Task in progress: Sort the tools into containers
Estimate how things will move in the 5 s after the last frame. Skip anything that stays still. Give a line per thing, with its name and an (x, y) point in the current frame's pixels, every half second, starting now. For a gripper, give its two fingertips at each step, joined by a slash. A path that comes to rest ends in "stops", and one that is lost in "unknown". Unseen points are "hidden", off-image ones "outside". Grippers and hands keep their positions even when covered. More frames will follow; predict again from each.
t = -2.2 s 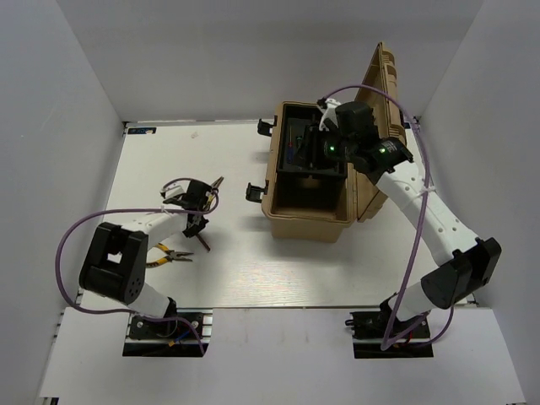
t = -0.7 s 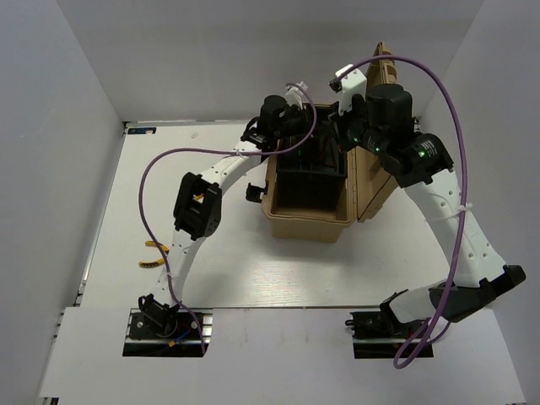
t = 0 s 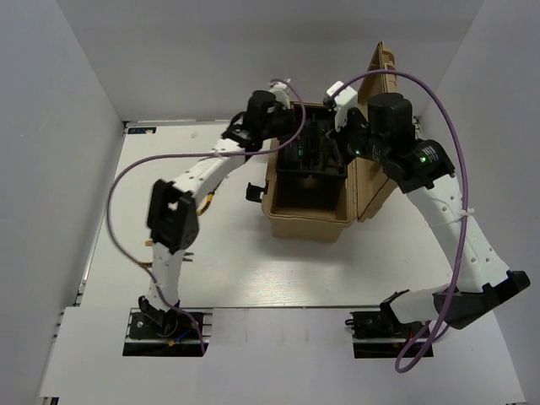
yellow-handled pliers: (208, 195) (208, 195) (208, 195) (206, 185) (223, 155) (272, 140) (305, 159) (309, 177) (303, 210) stops
robot's left gripper: (309, 131)/(309, 131) (191, 193)/(206, 192) (183, 203)/(196, 202) (193, 197)/(193, 197) (209, 153)/(210, 153) (265, 151)/(265, 152) (286, 163)/(287, 163) (292, 170)/(293, 171) (286, 164)/(291, 170) (190, 210)/(213, 202) (151, 227)/(163, 217)
robot's right gripper: (319, 146)/(319, 146) (289, 180)/(291, 176) (284, 188)/(285, 184) (285, 192)/(286, 189) (297, 178)/(297, 178) (334, 129)/(334, 129) (354, 116)/(354, 116) (355, 116)/(355, 116) (347, 119)/(347, 119) (283, 170)/(285, 167) (209, 228)/(211, 221)

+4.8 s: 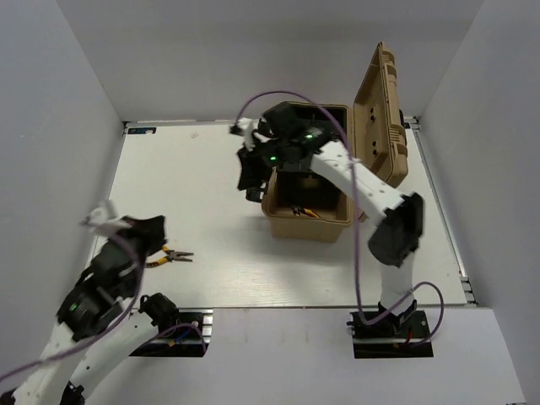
yellow-handled pliers: (165, 255) (165, 255) (165, 255) (165, 255) (167, 251) (173, 252) (186, 251) (201, 250) (213, 251) (215, 251) (217, 251)
robot's left gripper: (163, 215)/(163, 215) (149, 239)/(166, 226) (140, 238)/(156, 224) (138, 237)/(154, 224) (139, 238)/(155, 225) (139, 240)/(155, 227) (148, 239)/(163, 227) (158, 240)/(174, 229) (189, 249)/(195, 244) (203, 269)/(211, 260) (209, 267)/(216, 254)
robot's right gripper: (237, 189)/(239, 185) (198, 240)/(199, 234) (182, 255)/(185, 243) (176, 262)/(179, 249) (179, 254)/(180, 249) (187, 254)/(189, 250) (207, 243)/(208, 239) (216, 243)/(217, 240) (231, 251)/(232, 247) (233, 252)/(234, 249) (235, 254)/(236, 251)

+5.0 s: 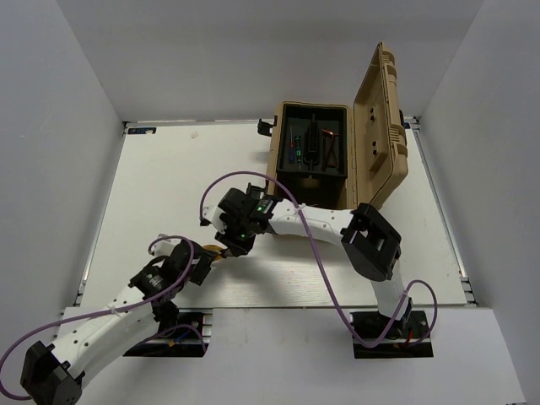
yellow-handled pliers: (217, 251) (217, 253) (222, 253) (228, 256) (230, 238) (237, 200) (276, 182) (297, 190) (307, 212) stops
robot's left gripper: (209, 267)/(216, 254) (208, 268)/(213, 255) (210, 261)/(211, 255) (211, 259)/(212, 255) (210, 244)/(212, 241) (212, 191)/(214, 188) (261, 174)/(264, 172) (279, 168)/(291, 163) (269, 154)/(269, 154) (213, 191)/(230, 186) (217, 192)/(224, 191)
robot's right gripper: (235, 254)/(236, 251) (234, 254)/(235, 251) (237, 257)/(238, 254) (237, 262)/(241, 251) (222, 221)/(226, 210) (263, 162)/(263, 162) (299, 136)/(299, 136) (305, 140)/(305, 140) (316, 129)/(316, 129) (397, 51)/(397, 51) (466, 75)/(466, 75)

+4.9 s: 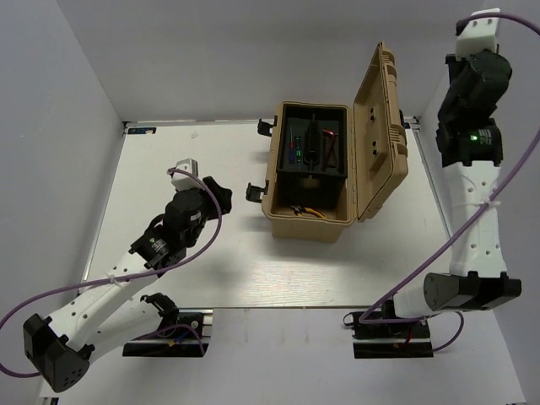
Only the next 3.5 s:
tan toolbox lid: (379, 135) (376, 133) (325, 149) (311, 158) (318, 158) stops
robot's left gripper: (215, 193)/(229, 190) (210, 194)/(229, 190) (212, 195)/(231, 191) (229, 197)/(235, 196) (251, 195)/(252, 195) (246, 202)/(262, 200) (212, 185)/(238, 184) (204, 191)/(232, 197)
robot's right gripper: (483, 65)/(483, 65) (389, 129)/(389, 129) (344, 123)/(344, 123) (357, 129)/(357, 129) (361, 141)/(361, 141) (361, 143)/(364, 142) (368, 154)/(395, 149) (397, 198)/(429, 198)

